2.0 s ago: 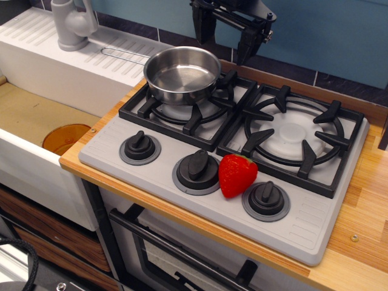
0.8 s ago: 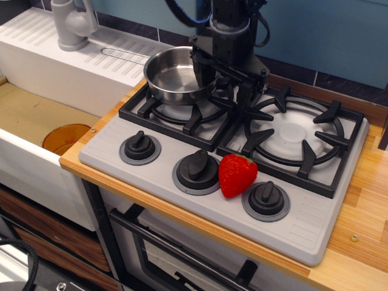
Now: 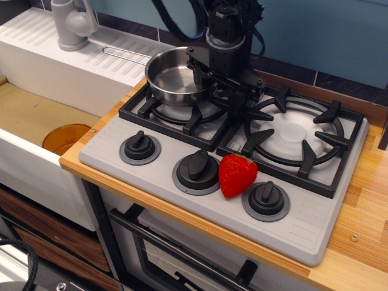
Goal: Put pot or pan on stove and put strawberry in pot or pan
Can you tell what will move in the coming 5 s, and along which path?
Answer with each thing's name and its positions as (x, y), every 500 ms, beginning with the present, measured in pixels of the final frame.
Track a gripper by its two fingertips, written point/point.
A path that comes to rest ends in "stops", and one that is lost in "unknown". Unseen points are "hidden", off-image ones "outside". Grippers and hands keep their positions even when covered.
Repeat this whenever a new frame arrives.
steel pan with wire handle: (182, 76) (188, 80) (194, 72) (210, 66) (227, 59) (259, 80) (281, 95) (277, 97) (272, 107) stops
black robot gripper: (204, 96)/(233, 115) (213, 96)/(224, 105) (219, 85)/(229, 95) (241, 78)/(251, 89) (263, 70)/(273, 82) (295, 96)/(308, 106) (315, 113)/(329, 121) (309, 113)/(324, 120) (302, 109)/(326, 118) (282, 101)/(327, 119) (269, 77)/(321, 95)

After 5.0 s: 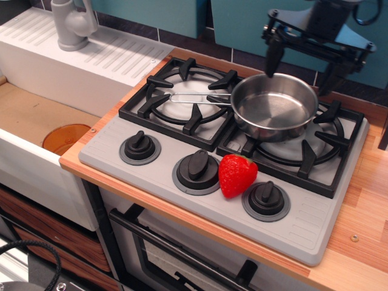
black robot gripper: (269, 77)/(321, 95) (227, 80)/(280, 97) (212, 93)/(266, 112) (209, 98)/(264, 115) (218, 115)/(274, 133) (223, 135)/(280, 153) (214, 148)/(270, 164) (211, 158)/(265, 173) (205, 168)/(259, 183) (211, 171)/(263, 185) (216, 172)/(264, 181)

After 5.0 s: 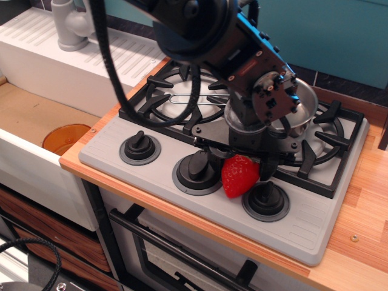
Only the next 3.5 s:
red strawberry: (239, 175) (236, 170) (254, 112) (278, 99) (285, 93) (284, 95) (261, 93) (270, 95)
black robot gripper: (216, 172)/(264, 181) (212, 167)/(263, 178) (228, 111)/(281, 119) (254, 99)/(303, 108) (263, 86)/(311, 94) (266, 75)/(319, 84) (264, 73)/(318, 83) (269, 72)/(326, 82)

